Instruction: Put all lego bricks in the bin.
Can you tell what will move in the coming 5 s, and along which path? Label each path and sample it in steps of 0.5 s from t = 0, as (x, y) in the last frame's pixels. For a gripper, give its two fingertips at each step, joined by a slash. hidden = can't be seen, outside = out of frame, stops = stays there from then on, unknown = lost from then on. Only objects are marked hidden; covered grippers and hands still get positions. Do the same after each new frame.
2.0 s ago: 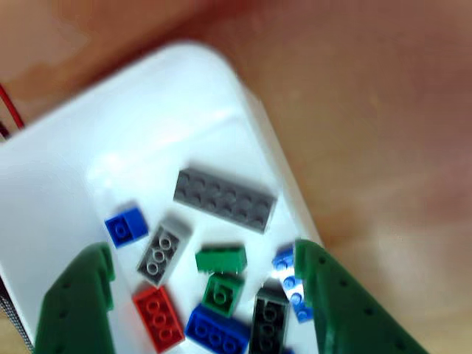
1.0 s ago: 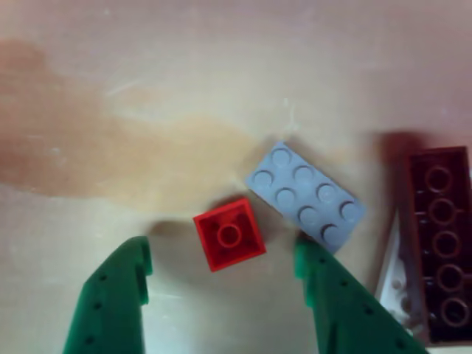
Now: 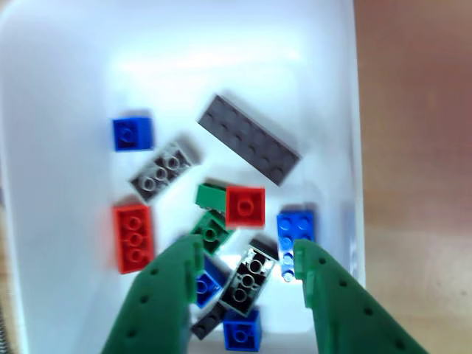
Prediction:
red 2x2 lego brick: (245, 206) (243, 257) hidden hidden hidden hidden (284, 224) hidden hidden hidden hidden
white 2x6 lego plate: hidden hidden (219, 54) (214, 192) (253, 241) (268, 244) (231, 240) hidden hidden hidden hidden
blue 1x2 lego brick: hidden hidden (294, 169) (214, 306) (232, 348) hidden hidden hidden (301, 273) (257, 229) (274, 263)
brown 2x6 lego brick: hidden hidden (228, 49) (213, 186) (263, 191) (395, 221) hidden hidden (185, 93) (115, 33) (89, 38)
light grey 2x4 lego brick: hidden hidden hidden (117, 181) (176, 119) (353, 174) hidden hidden (105, 71) (16, 10) (2, 18)
narrow green lego brick: (218, 199) (186, 254) hidden hidden hidden hidden (259, 127) hidden hidden hidden hidden
green gripper: (198, 237)/(299, 241) (109, 242)/(300, 241) (117, 241)/(300, 241) (122, 241)/(301, 241) (204, 239)/(304, 241) (235, 238)/(301, 241) (196, 238)/(300, 242) (153, 238)/(300, 241) (143, 238)/(300, 241) (178, 237)/(299, 241) (248, 238)/(301, 241)

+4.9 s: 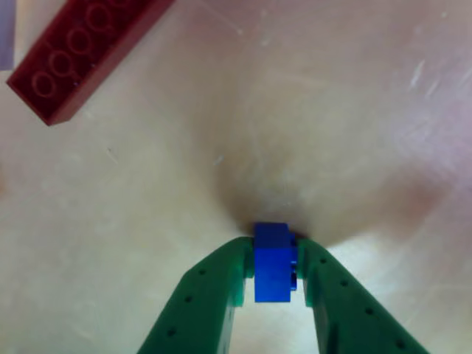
red 2x2 lego brick: hidden (326, 209) (309, 162) hidden hidden hidden hidden (330, 211) hidden hidden hidden
white 2x6 lego plate: hidden (275, 294) (246, 259) hidden hidden hidden hidden (278, 315) hidden hidden hidden
blue 1x2 lego brick: (274, 263) (273, 263) (250, 161) hidden hidden hidden hidden hidden hidden hidden hidden
brown 2x6 lego brick: (89, 38) hidden hidden (278, 194) (212, 253) (253, 264) (268, 266) (270, 256) hidden hidden hidden
light grey 2x4 lego brick: (2, 18) hidden hidden (212, 202) (125, 264) (129, 265) (97, 147) hidden (255, 86) (248, 103) (207, 153)
narrow green lego brick: hidden (277, 220) (249, 185) hidden hidden hidden hidden hidden hidden hidden hidden
green gripper: (249, 238)/(302, 240) (248, 238)/(300, 241) (151, 237)/(299, 241) (158, 237)/(299, 241) (172, 236)/(299, 241) (215, 237)/(300, 240) (234, 237)/(301, 241) (191, 237)/(300, 241) (150, 238)/(299, 241) (137, 238)/(299, 240) (119, 240)/(300, 240)

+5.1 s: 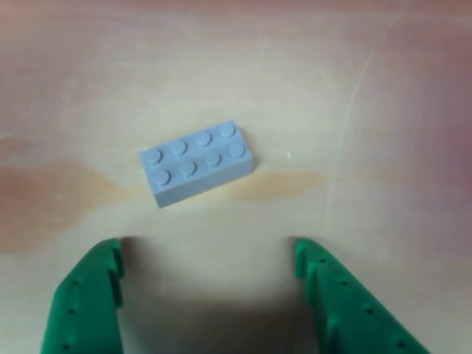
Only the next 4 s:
light grey 2x4 lego brick: (197, 164) (204, 271) (218, 276) (233, 280) hidden hidden hidden hidden hidden
green gripper: (115, 240)/(300, 240) (137, 238)/(300, 240) (153, 238)/(301, 241) (169, 237)/(302, 241) (196, 237)/(301, 241) (230, 238)/(299, 241) (267, 245)/(299, 244) (273, 243)/(299, 242) (273, 243)/(299, 242)

